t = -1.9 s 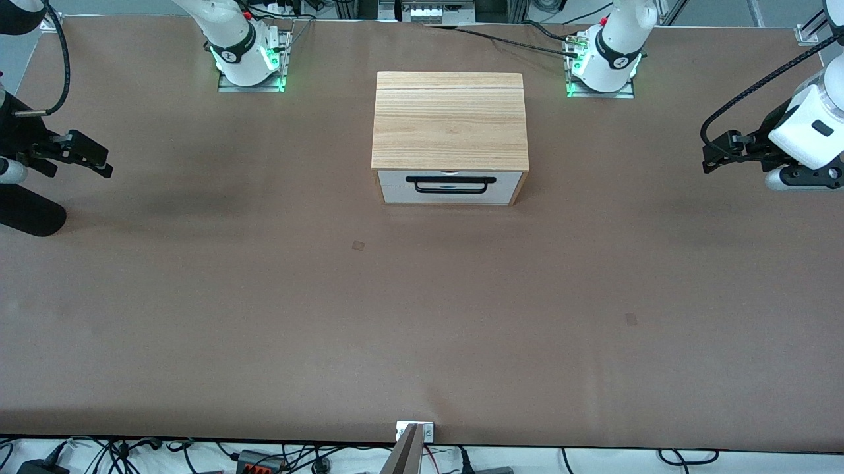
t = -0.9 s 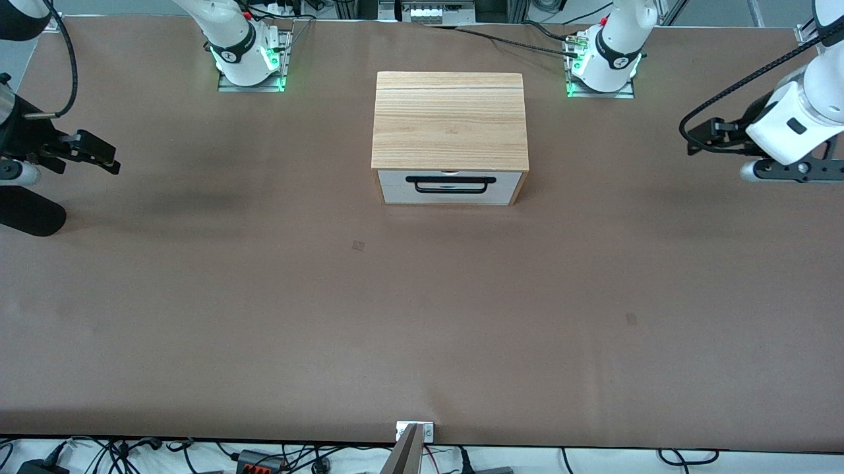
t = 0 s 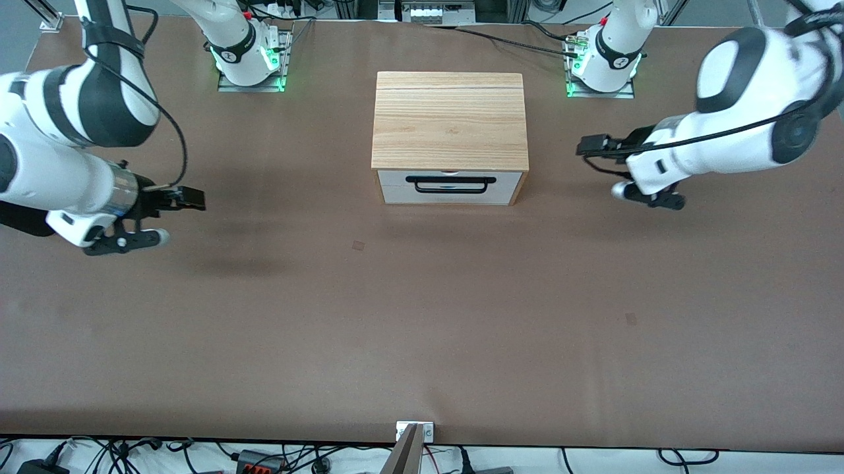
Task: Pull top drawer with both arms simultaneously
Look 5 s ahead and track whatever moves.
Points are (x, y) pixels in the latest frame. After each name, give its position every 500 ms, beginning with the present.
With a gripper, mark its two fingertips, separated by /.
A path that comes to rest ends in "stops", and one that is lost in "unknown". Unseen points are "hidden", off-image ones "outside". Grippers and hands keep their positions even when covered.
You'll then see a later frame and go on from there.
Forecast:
white-fronted wooden drawer with black handle: (450, 137) (450, 137) (450, 137) (450, 137) (450, 137) (450, 137) (450, 137) (450, 138) (451, 147) (451, 159) (451, 173)
robot's left gripper: (578, 151)/(614, 160) (522, 196)/(541, 213) (497, 200)/(501, 215) (482, 190)/(481, 205) (472, 185)/(470, 192) (472, 186)/(471, 190) (472, 187)/(471, 190) (472, 187)/(471, 190) (473, 195)/(472, 198) (474, 218)/(473, 220) (475, 233)/(474, 236)
robot's right gripper: (160, 212)/(202, 206) (271, 216)/(296, 204) (338, 220)/(341, 202) (402, 203)/(402, 186) (421, 194)/(423, 179) (428, 191)/(431, 176) (431, 189)/(433, 180) (433, 185)/(434, 183) (435, 193)/(435, 191) (435, 216)/(435, 214) (436, 232)/(436, 230)

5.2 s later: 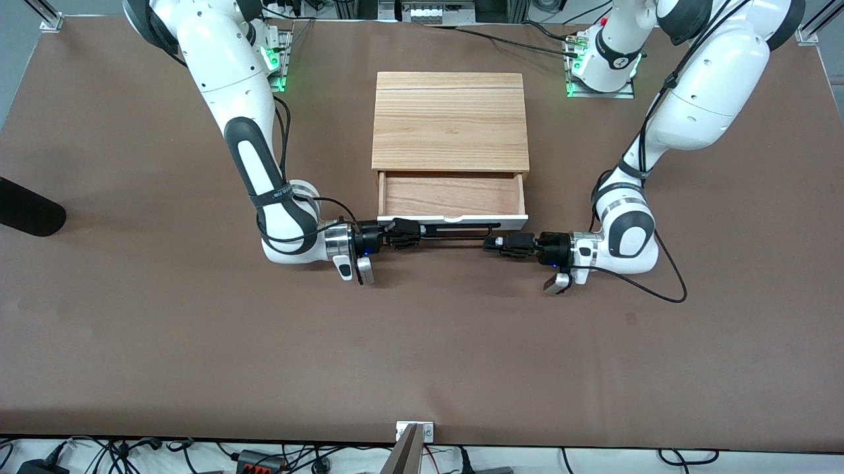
robot's left gripper: (483, 242)/(481, 246) (496, 246)/(492, 255) (513, 239)/(522, 251) (567, 238)/(592, 258) (661, 200)/(703, 221) (706, 164)/(764, 172) (706, 166)/(762, 172) (699, 167)/(752, 170) (696, 163)/(749, 165) stops
robot's right gripper: (436, 232)/(437, 230) (431, 239)/(433, 228) (397, 259)/(405, 245) (316, 263)/(330, 249) (266, 255)/(281, 243) (209, 240)/(245, 235) (70, 208)/(121, 208) (41, 191)/(93, 194) (58, 166)/(108, 169) stops

